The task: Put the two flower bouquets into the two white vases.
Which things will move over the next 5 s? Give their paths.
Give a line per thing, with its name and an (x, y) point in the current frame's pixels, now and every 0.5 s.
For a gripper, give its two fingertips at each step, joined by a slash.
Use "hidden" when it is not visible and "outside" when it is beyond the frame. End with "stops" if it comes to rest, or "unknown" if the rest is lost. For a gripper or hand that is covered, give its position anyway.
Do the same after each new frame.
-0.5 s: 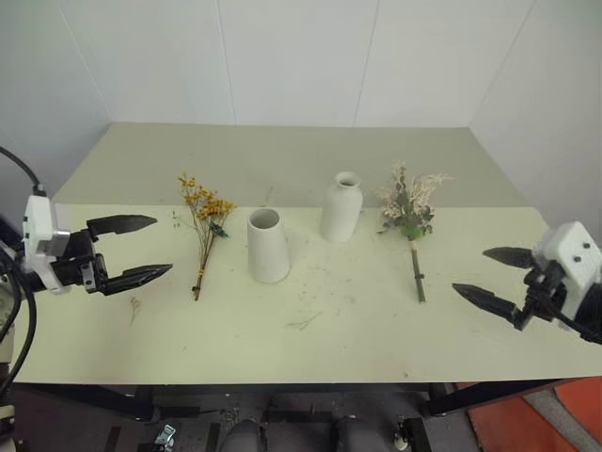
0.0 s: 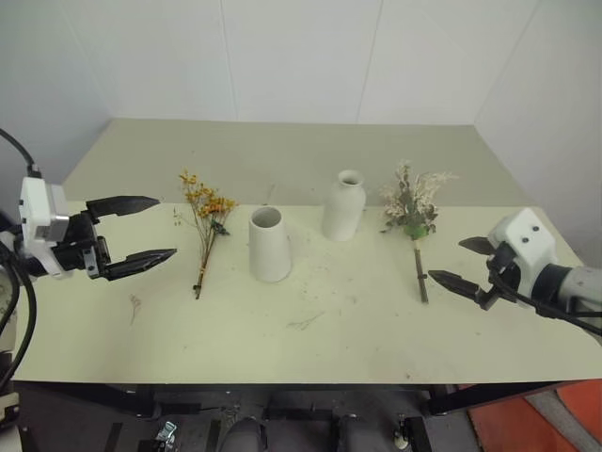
pink rose bouquet: (410, 220) (410, 220) (410, 220) (412, 146) (414, 53) (390, 44) (370, 56) (363, 70) (347, 85) (331, 103) (333, 114)
left gripper: (160, 202)/(177, 250) (201, 191)/(213, 243) (242, 181)/(249, 236) (237, 179)/(247, 235) (232, 177)/(243, 232) (218, 181)/(233, 235) (209, 186)/(226, 238) (209, 186)/(226, 238) (209, 186)/(226, 238) (194, 188)/(215, 236) (141, 205)/(177, 232)
right gripper: (458, 243)/(428, 272) (436, 233)/(415, 259) (414, 222)/(403, 246) (405, 164)/(398, 172) (401, 81)/(393, 81) (376, 77)/(368, 75) (357, 98)/(349, 95) (351, 117)/(342, 115) (350, 131)/(333, 132) (368, 154)/(335, 163) (390, 193)/(358, 213)

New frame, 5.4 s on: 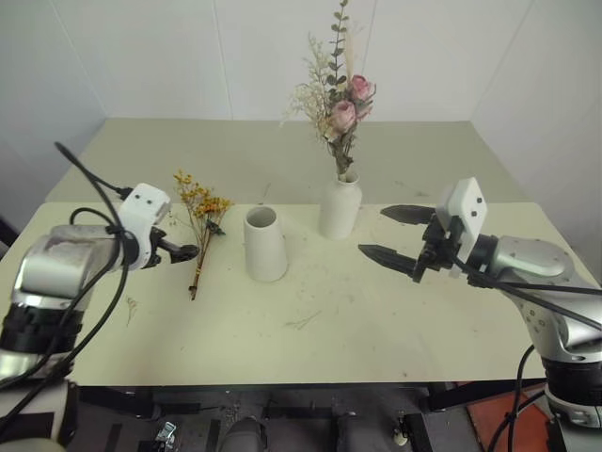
yellow flower bouquet: (202, 224) (208, 222) (214, 220) (156, 95) (152, 39) (212, 66) (236, 94) (237, 119) (224, 151) (263, 173) (269, 172)
left gripper: (175, 235)/(199, 250) (188, 242)/(204, 251) (201, 248)/(209, 253) (170, 127)/(176, 128) (179, 76)/(186, 77) (240, 114)/(245, 116) (262, 147)/(267, 150) (263, 166)/(270, 173) (255, 190)/(268, 220) (251, 189)/(263, 225) (188, 209)/(204, 247)
right gripper: (380, 212)/(357, 246) (382, 220)/(360, 254) (385, 229)/(362, 262) (389, 238)/(368, 271) (392, 243)/(370, 277) (392, 246)/(367, 278) (393, 245)/(367, 277) (393, 244)/(367, 277) (390, 247)/(365, 280) (391, 248)/(367, 281) (442, 251)/(416, 285)

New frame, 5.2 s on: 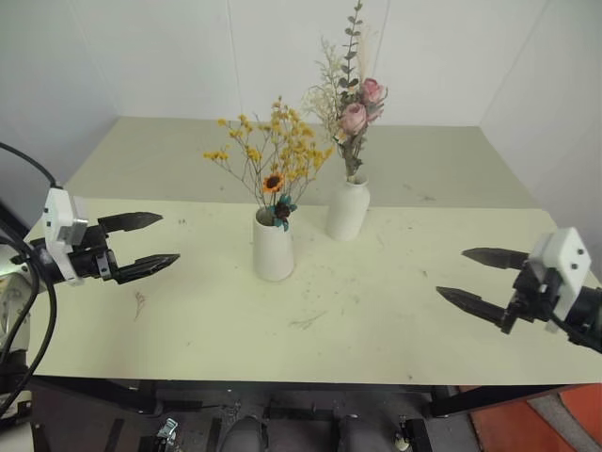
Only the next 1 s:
left gripper: (163, 218)/(181, 255) (163, 208)/(179, 247) (161, 198)/(176, 239)
right gripper: (462, 252)/(435, 287) (476, 257)/(449, 293) (484, 261)/(455, 299)

